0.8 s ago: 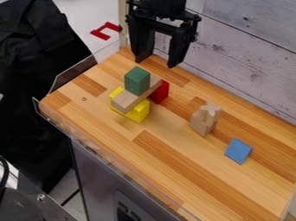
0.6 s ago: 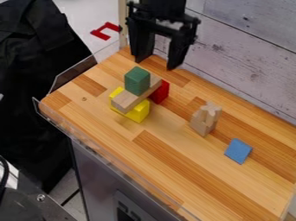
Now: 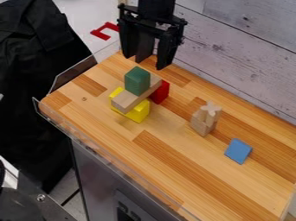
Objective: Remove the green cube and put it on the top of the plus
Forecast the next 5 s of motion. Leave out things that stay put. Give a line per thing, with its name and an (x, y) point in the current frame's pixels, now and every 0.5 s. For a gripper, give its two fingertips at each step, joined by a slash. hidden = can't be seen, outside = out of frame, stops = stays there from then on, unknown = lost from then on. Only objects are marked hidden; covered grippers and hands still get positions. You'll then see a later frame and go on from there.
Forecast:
green cube: (137, 81) (137, 81) (137, 81) (137, 81) (138, 81) (152, 63) (179, 64) (202, 76) (207, 83) (208, 89) (208, 92)
black robot gripper: (127, 57)/(160, 68) (124, 58)/(155, 69) (122, 67)/(154, 77) (121, 78)/(152, 85) (124, 81)/(149, 87) (136, 67)/(162, 71) (164, 68)/(188, 73) (186, 79)/(210, 86) (191, 85)/(215, 94) (193, 91)/(216, 100) (193, 93)/(215, 103)

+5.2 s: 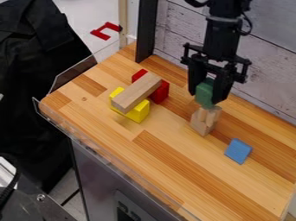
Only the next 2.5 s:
green cube: (208, 93) (208, 95) (211, 98) (213, 99) (214, 100) (215, 101)
black robot gripper: (193, 94)/(215, 104) (193, 96)/(214, 106) (196, 98)/(218, 109) (191, 81)/(218, 94) (185, 63)/(219, 79) (181, 49)/(219, 66)

